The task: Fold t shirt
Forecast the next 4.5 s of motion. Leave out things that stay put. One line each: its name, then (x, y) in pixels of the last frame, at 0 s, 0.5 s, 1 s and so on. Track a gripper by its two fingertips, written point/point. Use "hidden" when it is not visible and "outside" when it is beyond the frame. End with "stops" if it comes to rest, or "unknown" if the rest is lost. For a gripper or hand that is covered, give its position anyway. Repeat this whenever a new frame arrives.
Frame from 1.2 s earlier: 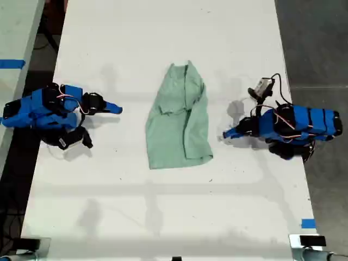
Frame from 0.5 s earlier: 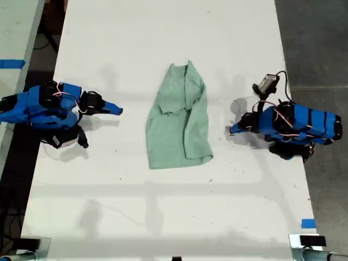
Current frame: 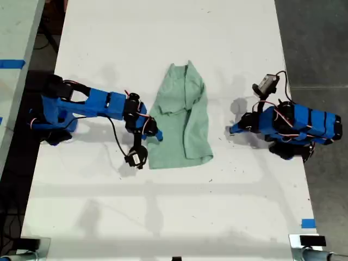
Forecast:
green t-shirt: (179, 121) (179, 121) (164, 126) (166, 122) (166, 122) (165, 121) (169, 118) stops
robot's left gripper: (151, 138)/(161, 139) (149, 144)/(159, 143) (140, 140)/(141, 140) (152, 127)/(152, 127) (141, 129)/(141, 129) (146, 126)/(147, 126) (170, 133)/(177, 133) (150, 117)/(155, 116) (123, 111)/(123, 111) (123, 112)/(123, 112)

